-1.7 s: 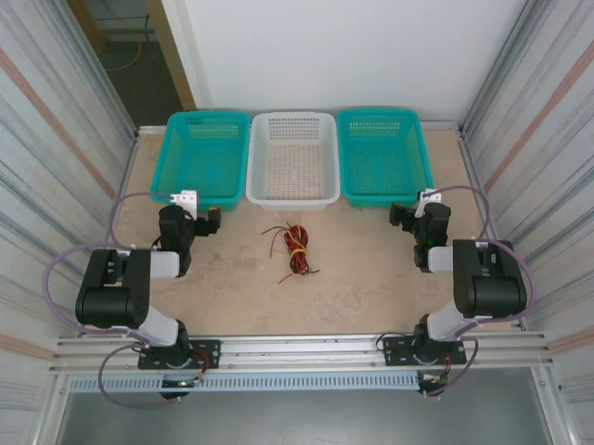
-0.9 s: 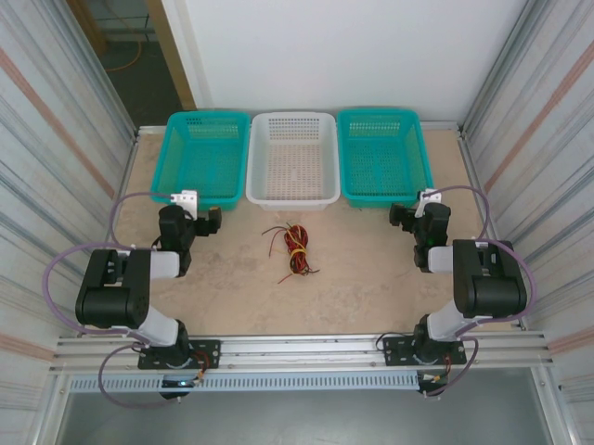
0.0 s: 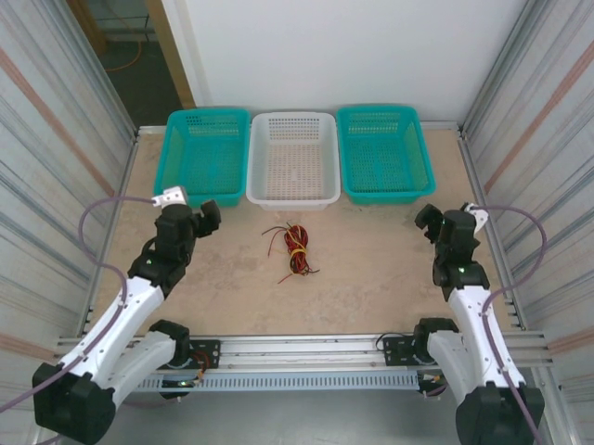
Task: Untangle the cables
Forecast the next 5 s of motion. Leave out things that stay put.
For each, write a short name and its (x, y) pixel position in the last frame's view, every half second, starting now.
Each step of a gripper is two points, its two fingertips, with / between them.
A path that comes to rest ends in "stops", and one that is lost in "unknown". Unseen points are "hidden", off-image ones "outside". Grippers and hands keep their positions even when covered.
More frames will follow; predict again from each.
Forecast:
yellow cable: (297, 248) hidden hidden hidden hidden (282, 230) (282, 229) (281, 228) (283, 229) (285, 224) (286, 208)
yellow cable: (295, 245) hidden hidden hidden hidden (280, 228) (280, 227) (279, 226) (281, 225) (282, 222) (283, 207)
red cable: (295, 249) (295, 249) (295, 249) (298, 250) (299, 247) (284, 233) (281, 229) (280, 228) (283, 227) (285, 224) (286, 209)
black cable: (297, 250) (297, 250) (297, 250) (300, 250) (300, 247) (286, 233) (283, 229) (282, 228) (286, 228) (288, 225) (289, 209)
robot's left gripper: (178, 213)/(209, 204) (204, 229)/(231, 222) (214, 234)/(240, 226) (215, 235)/(241, 227) (229, 217)/(256, 213) (255, 210)/(271, 204) (269, 220)/(277, 211) (275, 216)/(280, 208) (280, 214)/(281, 213) (279, 214)/(280, 212) (285, 198)/(285, 197)
robot's right gripper: (430, 211)/(458, 232) (304, 242)/(333, 237) (293, 243)/(305, 239) (298, 241)/(299, 241) (305, 234)/(305, 233) (289, 216)/(290, 216) (285, 215)/(286, 214) (286, 211)/(286, 211) (286, 209)/(291, 205) (288, 199)/(296, 194) (313, 177)/(314, 177)

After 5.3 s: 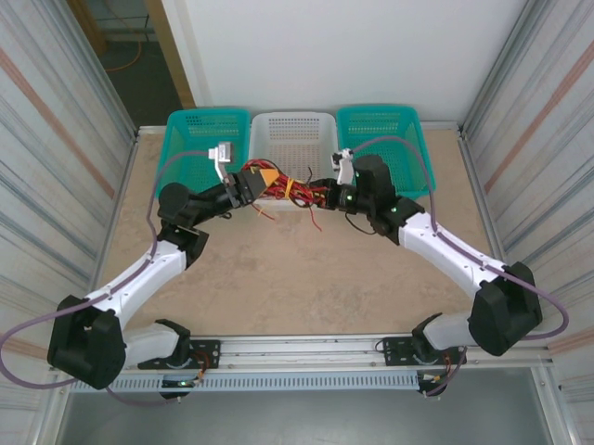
yellow cable: (287, 189) (251, 175) (273, 186) (294, 197) (290, 187) (258, 180) (256, 187) (293, 192) (317, 190) (303, 187) (289, 177)
yellow cable: (284, 187) (239, 161) (262, 183) (285, 205) (283, 190) (242, 164) (233, 175) (262, 207) (284, 216) (276, 190) (240, 162)
red cable: (287, 188) (240, 162) (264, 184) (288, 206) (284, 191) (243, 165) (234, 176) (264, 208) (286, 217) (278, 192) (241, 163)
black cable: (289, 187) (246, 160) (269, 183) (292, 206) (289, 191) (248, 163) (239, 174) (268, 208) (291, 218) (283, 192) (247, 162)
robot's left gripper: (277, 174)/(277, 174) (230, 154)/(232, 154) (237, 187)/(239, 186) (279, 199)/(279, 200) (287, 185)/(286, 187) (231, 149)/(233, 149) (218, 167)/(220, 166) (265, 205)/(266, 206) (281, 209)/(281, 211) (273, 176)/(272, 178) (229, 135)/(230, 136)
robot's right gripper: (306, 189)/(306, 189) (295, 208)/(295, 208) (296, 165)/(297, 165) (323, 125)/(323, 125) (320, 154)/(320, 154) (295, 209)/(295, 209) (291, 192)/(292, 192) (331, 141)/(332, 141) (378, 117)/(379, 117) (367, 164)/(367, 165) (346, 207)/(346, 207)

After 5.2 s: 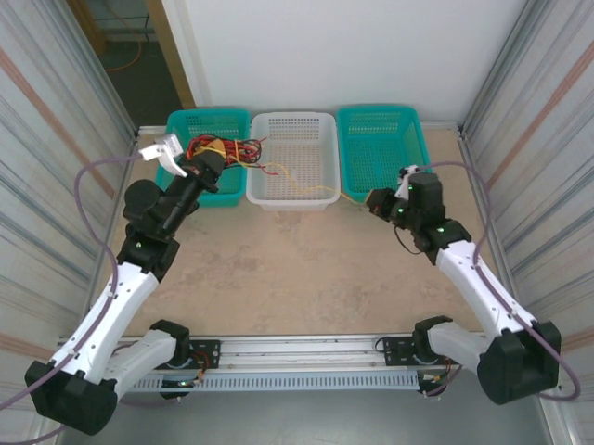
yellow cable: (283, 173) (311, 160) (338, 147) (353, 145) (349, 161) (334, 176) (304, 190) (292, 195) (292, 194) (292, 195) (286, 184)
yellow cable: (226, 150) (246, 185) (267, 220) (280, 243) (280, 249) stops
red cable: (226, 151) (247, 187) (269, 222) (282, 246) (283, 252) stops
black cable: (232, 150) (251, 188) (271, 226) (283, 250) (283, 254) stops
robot's left gripper: (216, 142)/(219, 142) (195, 175)/(199, 175) (247, 204)/(249, 205) (292, 238)/(294, 238) (271, 232)/(297, 235) (238, 191)/(260, 199) (272, 181)/(288, 203) (277, 201)/(285, 213) (282, 207)/(288, 215) (284, 208)/(288, 213) (280, 202)/(280, 203)
robot's right gripper: (369, 196)/(369, 197) (437, 159)/(437, 160) (457, 130)/(458, 130) (474, 111)/(474, 111) (465, 123)/(465, 123) (426, 125)/(426, 125) (362, 138)/(362, 138) (346, 134)/(346, 134) (345, 132)/(346, 132) (345, 130)/(345, 130) (345, 126)/(358, 130)

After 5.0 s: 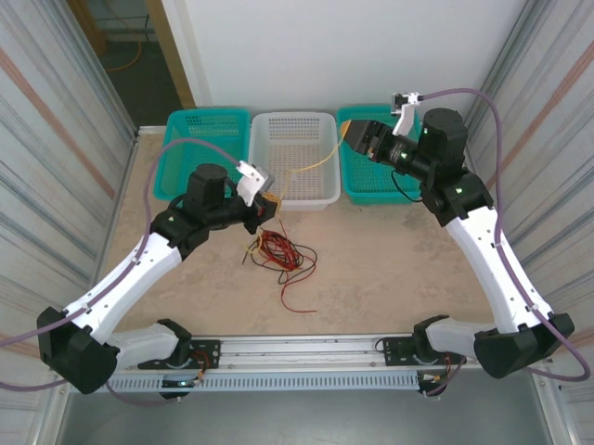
yellow cable: (286, 184) (197, 116) (202, 107) (212, 141) (214, 148) stops
robot's left gripper: (280, 203)/(280, 203) (205, 134)/(206, 134) (207, 118)/(207, 118) (197, 136)/(220, 137) (193, 140)/(216, 139) (237, 246)/(255, 248) (222, 240)/(242, 238) (231, 239)/(248, 237) (235, 254)/(249, 251) (247, 257)/(255, 254) (248, 249)/(259, 245)
robot's right gripper: (345, 126)/(357, 130) (370, 145)/(388, 156) (362, 169)/(377, 179) (355, 171)/(375, 182) (356, 172)/(377, 183) (310, 203)/(339, 206) (312, 238)/(335, 235) (303, 251)/(321, 249) (282, 250)/(294, 248) (288, 248)/(298, 246) (289, 247)/(298, 245)

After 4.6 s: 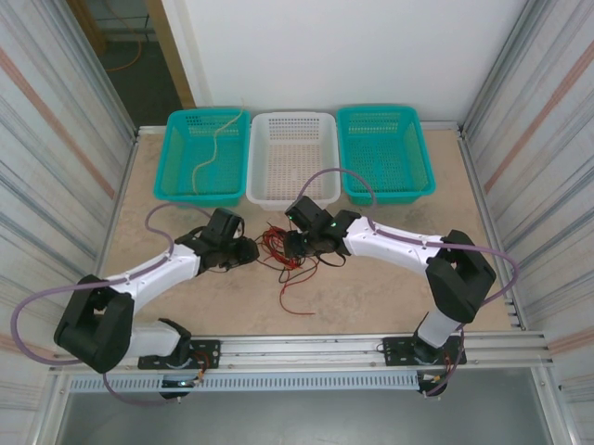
yellow cable: (281, 249) (281, 249) (286, 244) (278, 215) (283, 216) (288, 215) (289, 213) (289, 210) (292, 215) (266, 195) (259, 188)
red cable: (286, 257) (286, 257) (290, 255) (284, 242) (292, 247) (297, 251) (295, 249) (292, 247) (300, 247) (291, 242) (285, 248)
black cable: (287, 257) (287, 257) (291, 254) (286, 240) (295, 246) (303, 250) (302, 249) (302, 249) (304, 250) (299, 248) (298, 252)
robot's left gripper: (248, 255)/(256, 253) (251, 251)/(259, 248) (263, 240)/(263, 240) (277, 204)/(278, 204) (280, 204)/(280, 204) (275, 205)/(292, 213) (282, 215)/(293, 220) (274, 207)/(279, 209) (280, 211)/(281, 211) (265, 202)/(266, 202) (264, 199)/(264, 199)
robot's right gripper: (289, 248)/(299, 246) (289, 247)/(298, 245) (285, 243)/(299, 240) (285, 212)/(306, 211) (287, 202)/(304, 200) (292, 198)/(292, 197) (296, 182)/(297, 182) (296, 182)/(296, 182) (292, 183)/(292, 183) (295, 186)/(311, 186) (287, 215)/(305, 215)

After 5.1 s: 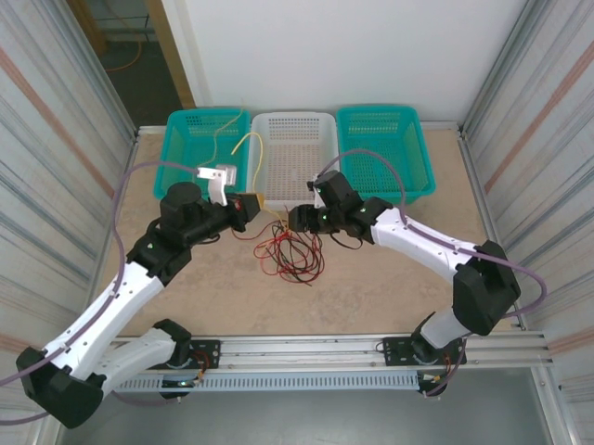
yellow cable: (259, 187) (246, 182) (250, 186) (251, 187) (251, 187) (251, 188) (251, 189) (252, 187) (253, 185) (257, 185) (254, 171)
robot's left gripper: (262, 197)/(263, 197) (246, 184)/(247, 184) (249, 191)/(249, 191) (253, 194)/(253, 195) (252, 194)/(253, 194) (253, 194)/(253, 194) (252, 194)/(253, 194) (238, 194)/(238, 194) (240, 189)/(240, 189) (261, 185)/(261, 185) (249, 173)/(249, 173)
robot's right gripper: (291, 221)/(307, 221) (314, 233)/(326, 234) (309, 207)/(321, 207) (284, 213)/(302, 215) (290, 216)/(303, 215) (289, 212)/(301, 214) (291, 216)/(301, 218) (305, 220)/(306, 220) (304, 220)/(318, 220) (282, 224)/(303, 214) (305, 236)/(320, 232)

